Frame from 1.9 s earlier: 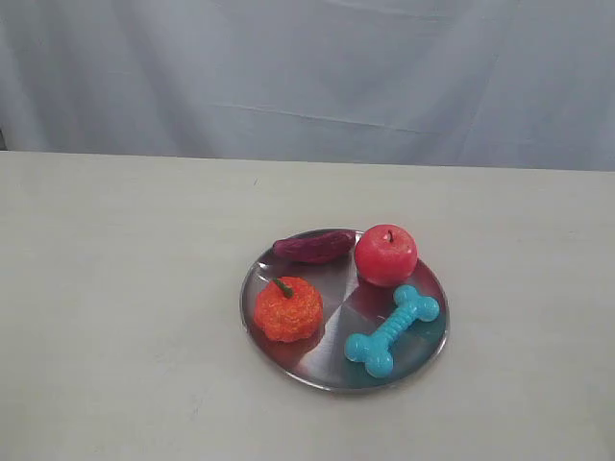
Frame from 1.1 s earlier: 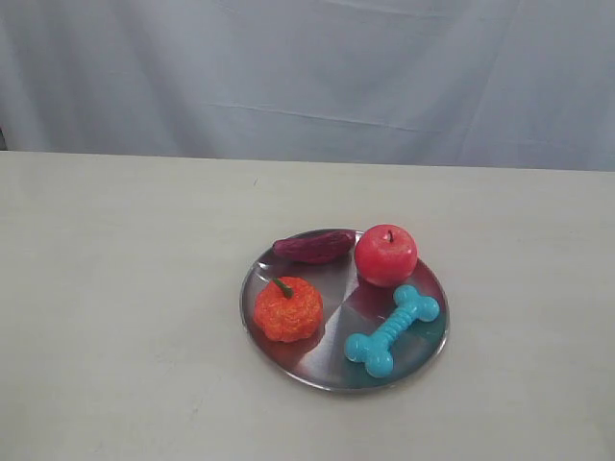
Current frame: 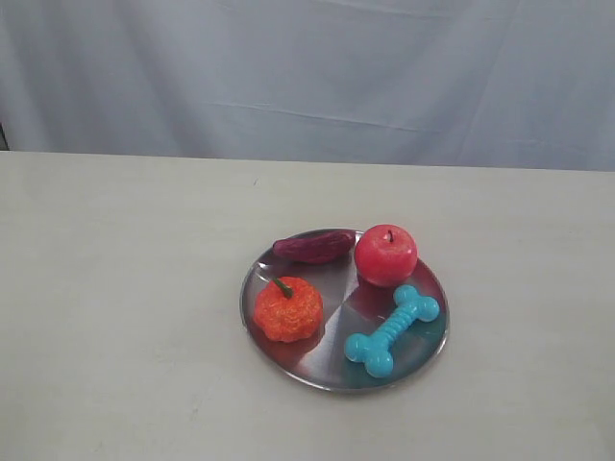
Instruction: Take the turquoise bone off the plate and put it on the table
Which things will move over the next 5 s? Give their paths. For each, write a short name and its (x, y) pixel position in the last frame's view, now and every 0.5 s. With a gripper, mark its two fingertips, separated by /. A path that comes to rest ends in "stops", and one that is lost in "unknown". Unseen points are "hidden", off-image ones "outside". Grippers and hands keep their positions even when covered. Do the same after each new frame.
robot's right gripper: outside outside outside outside outside (520, 142)/(520, 142) (484, 213)/(484, 213) (380, 308)/(384, 293) (383, 341)/(388, 304) (402, 351)/(403, 314) (410, 354)/(406, 317)

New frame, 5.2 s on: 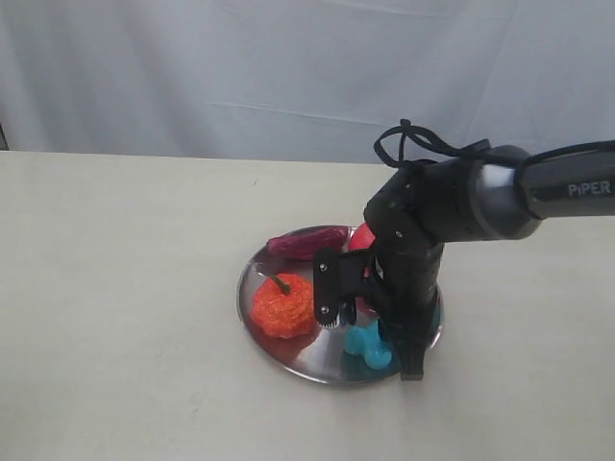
turquoise toy bone: (389, 324) (370, 329) (351, 335) (349, 337) (349, 337) (348, 334) (346, 311) (340, 216) (371, 178) (459, 226) (480, 279)
round metal plate: (340, 304) (326, 306) (312, 307) stops
orange toy pumpkin: (284, 305) (268, 301) (252, 297) stops
red apple: (380, 251) (371, 255) (362, 260) stops
robot's right gripper: (403, 348)/(400, 312) (397, 353)/(392, 316) (368, 363)/(361, 325) (342, 338)/(340, 317) (344, 355)/(339, 303) (351, 365)/(344, 314) (340, 344)/(338, 315) (307, 248)/(318, 221) (386, 140)/(414, 123) (492, 189)/(523, 182) (462, 272)/(489, 267)

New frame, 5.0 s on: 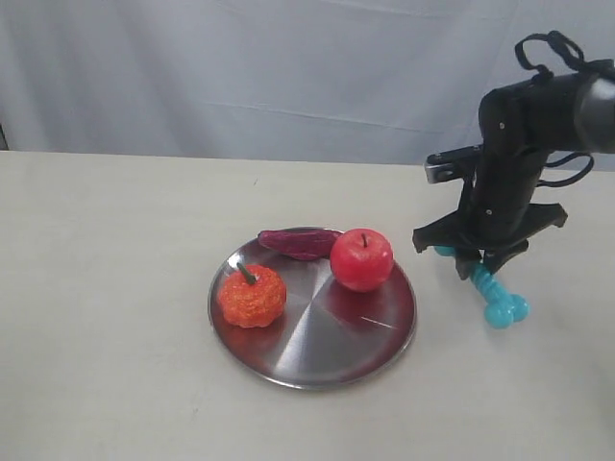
turquoise toy bone: (480, 279) (474, 296) (472, 299) stops
robot's right gripper: (462, 272)/(489, 267) (456, 293)/(482, 288) (450, 296)/(489, 286) (440, 267)/(480, 259) (462, 183)/(463, 183) (433, 81)/(433, 81) outside outside stops

